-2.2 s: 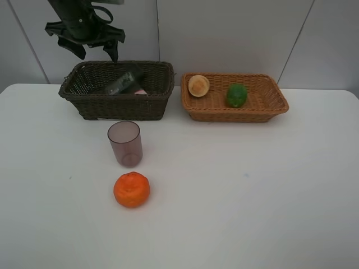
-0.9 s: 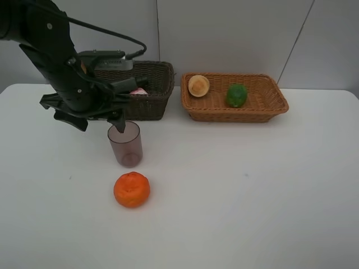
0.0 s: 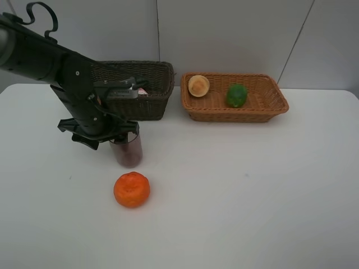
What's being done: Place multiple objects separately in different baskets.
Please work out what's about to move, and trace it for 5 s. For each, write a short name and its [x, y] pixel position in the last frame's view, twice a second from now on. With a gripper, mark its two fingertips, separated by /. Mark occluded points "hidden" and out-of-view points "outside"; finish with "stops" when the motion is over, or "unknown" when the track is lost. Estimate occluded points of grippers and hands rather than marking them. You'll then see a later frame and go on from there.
translucent purple cup: [126, 144] [121, 145] [120, 143] [111, 114] [90, 76] [74, 67] [78, 72] [82, 78] [85, 82] hidden hidden
black robot gripper: [95, 149]/[125, 149] [105, 147]/[113, 147] [104, 146]/[112, 145] [92, 115]/[100, 114] [72, 75]/[79, 75] [59, 67]/[68, 67] [59, 67]/[76, 69] [58, 67]/[83, 71] [67, 79]/[95, 86] [107, 130]/[119, 143] [122, 162]/[130, 179]

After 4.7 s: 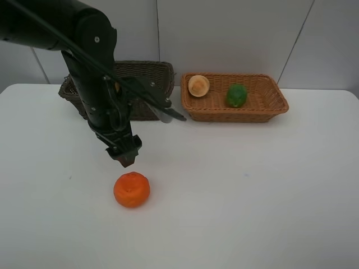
orange fruit: [132, 189] [132, 189] [132, 189] [132, 189] [132, 189] [132, 189] [140, 176] [153, 155] [167, 132] [198, 87] [211, 78]
black robot gripper: [119, 152]/[127, 166] [124, 169]/[132, 189] [128, 184]/[136, 207] [128, 187]/[137, 212] [129, 189]/[138, 214] [129, 189]/[138, 215] [136, 175]/[148, 199] [148, 152]/[163, 173] [161, 127]/[180, 146] [189, 83]/[212, 96] [200, 76]/[223, 85]

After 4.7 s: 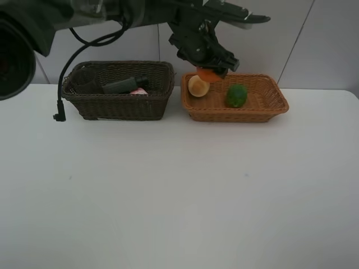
orange fruit: [210, 70] [211, 83] [212, 96] stops
black robot gripper: [200, 67]/[223, 77] [201, 81]/[223, 90] [201, 95]/[223, 103] [196, 88]/[223, 97] [168, 71]/[200, 81] outside outside outside outside outside outside

